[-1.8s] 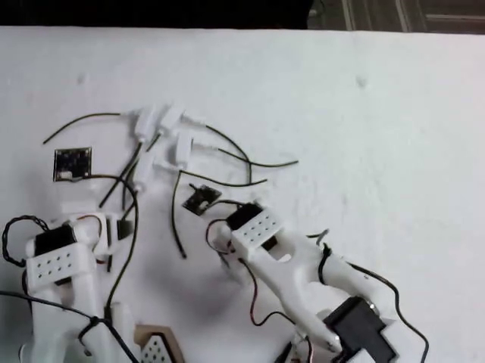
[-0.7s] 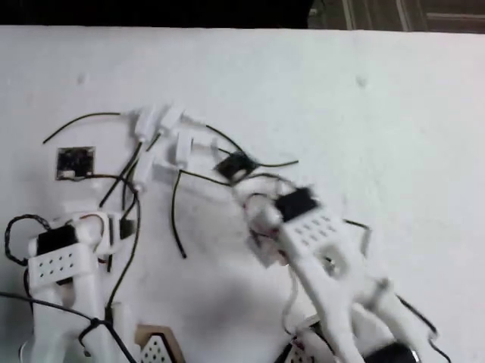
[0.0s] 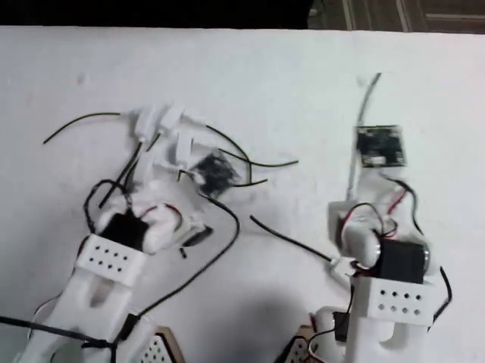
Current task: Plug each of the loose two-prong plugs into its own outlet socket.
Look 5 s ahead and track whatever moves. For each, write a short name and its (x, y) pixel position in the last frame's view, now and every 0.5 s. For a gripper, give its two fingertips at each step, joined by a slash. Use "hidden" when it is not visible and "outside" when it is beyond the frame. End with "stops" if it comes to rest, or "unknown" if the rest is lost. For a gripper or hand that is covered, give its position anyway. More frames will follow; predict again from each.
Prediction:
white two-prong plug with black cord: (349, 212) (371, 210) (393, 208) (393, 208) (393, 208) (393, 208) (393, 208) (392, 208) (391, 209) (385, 211) (383, 212)
white outlet socket with black cord: (350, 275) (350, 275) (350, 275) (334, 280) (326, 278) (324, 278) (324, 278) (326, 278) (289, 245) (229, 228) (214, 229)
left gripper: (181, 237)/(164, 223) (219, 238)/(209, 222) (256, 239)/(254, 220) (246, 242)/(248, 232) (201, 230)/(199, 213) (222, 243)/(215, 218) (250, 254)/(241, 228) (273, 256)/(268, 240) (239, 242)/(233, 231) (180, 240)/(172, 229) (176, 239)/(161, 222)
right gripper: (341, 214)/(355, 216) (363, 211)/(377, 215) (385, 209)/(399, 214) (385, 209)/(399, 214) (385, 209)/(399, 214) (385, 209)/(399, 214) (385, 209)/(399, 214) (384, 210)/(398, 215) (383, 211)/(397, 215) (377, 213)/(391, 217) (375, 213)/(390, 218)

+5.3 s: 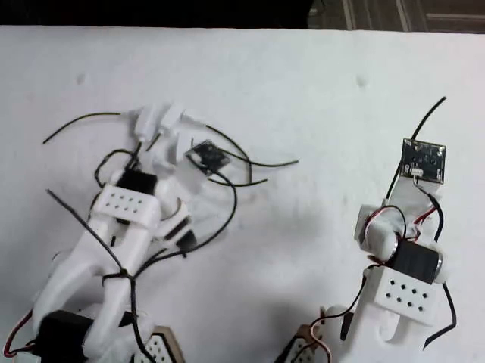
white two-prong plug with black cord: (383, 212) (377, 209) (344, 208) (312, 207) (294, 207) (298, 209) (297, 208) (287, 206) (247, 216) (227, 226) (207, 235)
white outlet socket with black cord: (211, 231) (205, 234) (205, 231) (205, 228) (204, 228) (203, 229) hidden hidden hidden hidden (197, 215)
left gripper: (183, 238)/(162, 216) (193, 221)/(174, 204) (189, 230)/(169, 212) (184, 238)/(165, 219) (187, 241)/(168, 222) (198, 234)/(180, 217) (196, 220)/(177, 204) (199, 218)/(172, 199) (198, 214)/(166, 198) (200, 220)/(165, 199) (203, 226)/(164, 200)
right gripper: (375, 213)/(390, 218) (369, 212)/(383, 215) (337, 212)/(352, 213) (305, 212)/(320, 211) (287, 214)/(302, 211) (290, 216)/(305, 213) (290, 214)/(305, 212) (279, 211)/(295, 208) (237, 217)/(256, 211) (218, 228)/(235, 219) (199, 239)/(214, 228)

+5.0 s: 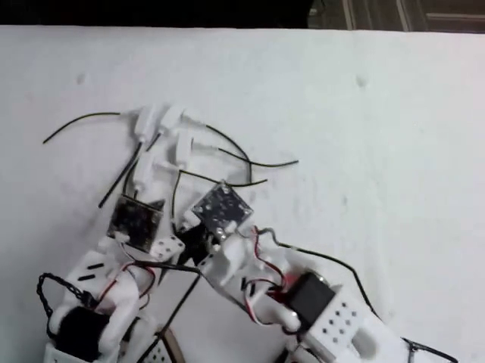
white two-prong plug with black cord: (207, 235) (212, 222) (205, 203) (209, 198) (210, 200) (208, 202) (210, 202) (217, 200) (214, 203) (212, 204) (221, 173)
white outlet socket with black cord: (197, 215) (199, 212) (203, 215) (203, 215) (203, 215) (203, 216) (202, 217) (202, 217) (202, 217) (202, 217) (208, 184)
left gripper: (203, 226)/(164, 200) (194, 212)/(149, 197) (171, 197)/(124, 191) (171, 196)/(124, 191) (171, 196)/(124, 191) (171, 196)/(124, 191) (171, 194)/(124, 189) (171, 190)/(124, 186) (121, 190)/(70, 204) (127, 200)/(80, 212) (127, 200)/(80, 212)
right gripper: (199, 239)/(214, 228) (200, 223)/(218, 214) (194, 199)/(211, 193) (199, 194)/(215, 190) (202, 198)/(217, 193) (201, 200)/(215, 195) (204, 201)/(220, 195) (212, 204)/(228, 193) (214, 217)/(233, 202) (202, 211)/(221, 200) (212, 172)/(230, 166)

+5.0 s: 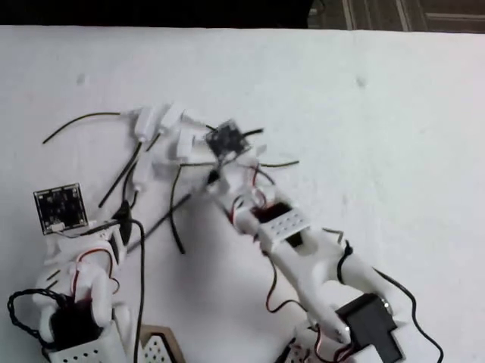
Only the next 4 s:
white two-prong plug with black cord: (221, 173) (225, 154) (230, 134) (231, 126) stops
white outlet socket with black cord: (208, 184) (213, 166) (218, 147) (222, 139) stops
left gripper: (127, 200)/(80, 212) (129, 201)/(82, 211) (132, 202)/(84, 211) (122, 205)/(100, 211) (152, 211)/(129, 212) (165, 224)/(145, 222) (157, 245)/(144, 241) (152, 247)/(141, 244) (152, 247)/(141, 244)
right gripper: (212, 172)/(230, 166) (216, 164)/(236, 154) (219, 156)/(242, 141) (236, 194)/(257, 185) (254, 223)/(271, 219) (270, 237)/(284, 235) (274, 256)/(286, 253) stops

